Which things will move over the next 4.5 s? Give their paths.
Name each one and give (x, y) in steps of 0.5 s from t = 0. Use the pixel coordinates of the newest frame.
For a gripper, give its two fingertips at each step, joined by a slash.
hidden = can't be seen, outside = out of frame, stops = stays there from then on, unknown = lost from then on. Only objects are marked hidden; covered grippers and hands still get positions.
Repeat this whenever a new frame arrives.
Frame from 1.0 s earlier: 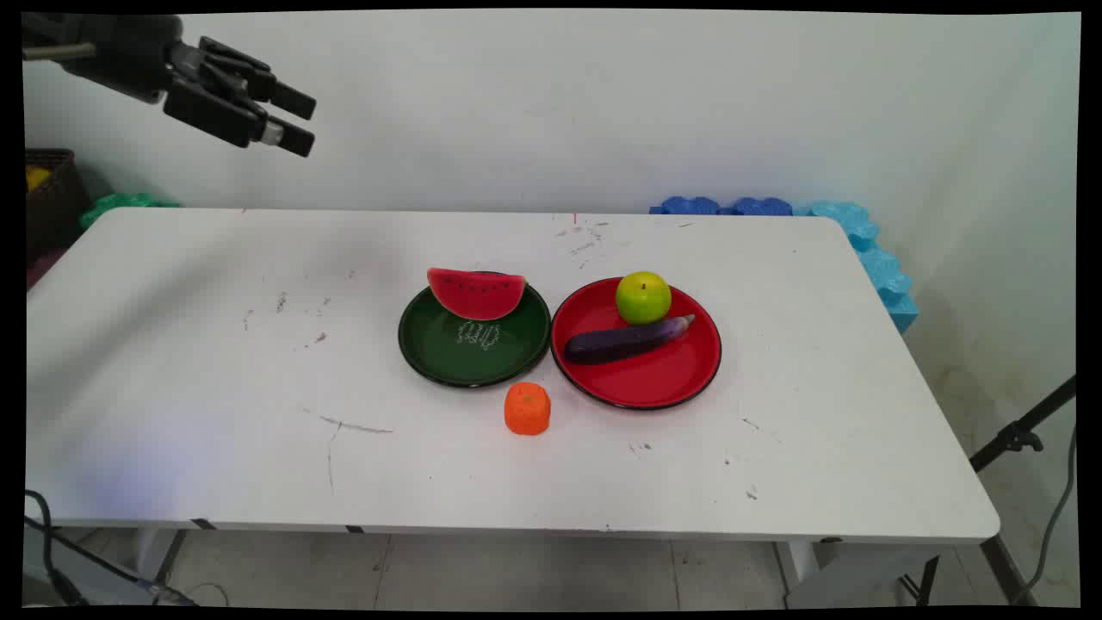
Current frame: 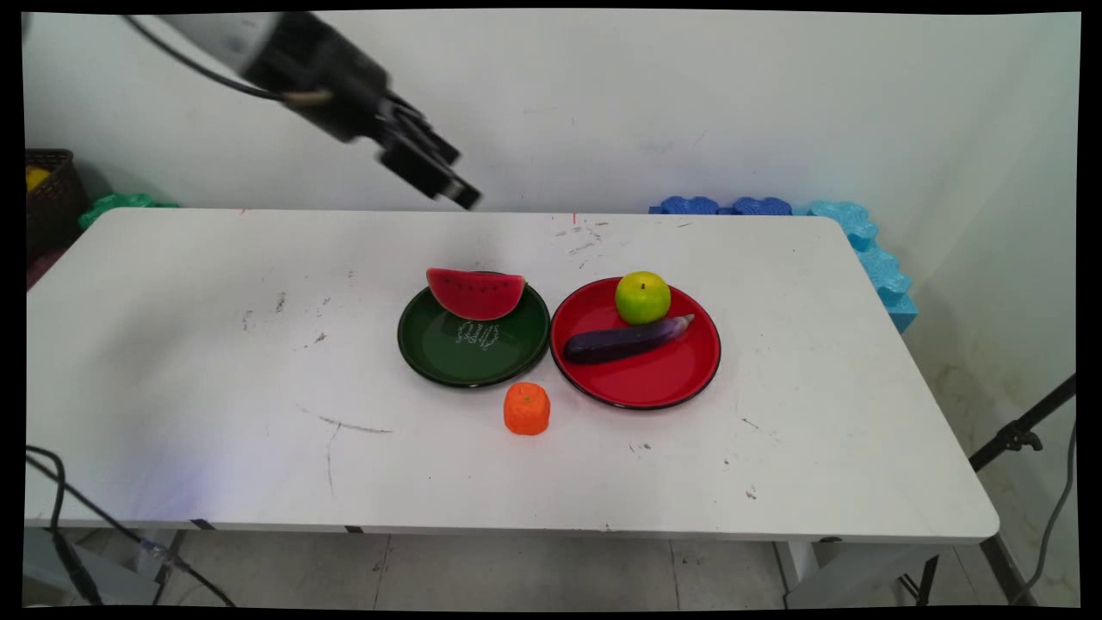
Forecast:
purple eggplant: (627, 341) (627, 341) (627, 341) (627, 341) (629, 340) (631, 339) (606, 344) (581, 358) (552, 410) (525, 458)
robot gripper: (472, 203)/(468, 195) (543, 284)/(549, 279) (585, 324)/(591, 317) (608, 346)/(612, 336) (617, 349)/(619, 337) (618, 348)/(621, 335) (583, 354)/(590, 339) (548, 370)/(558, 353) (516, 421)/(527, 403) (486, 468)/(498, 449)

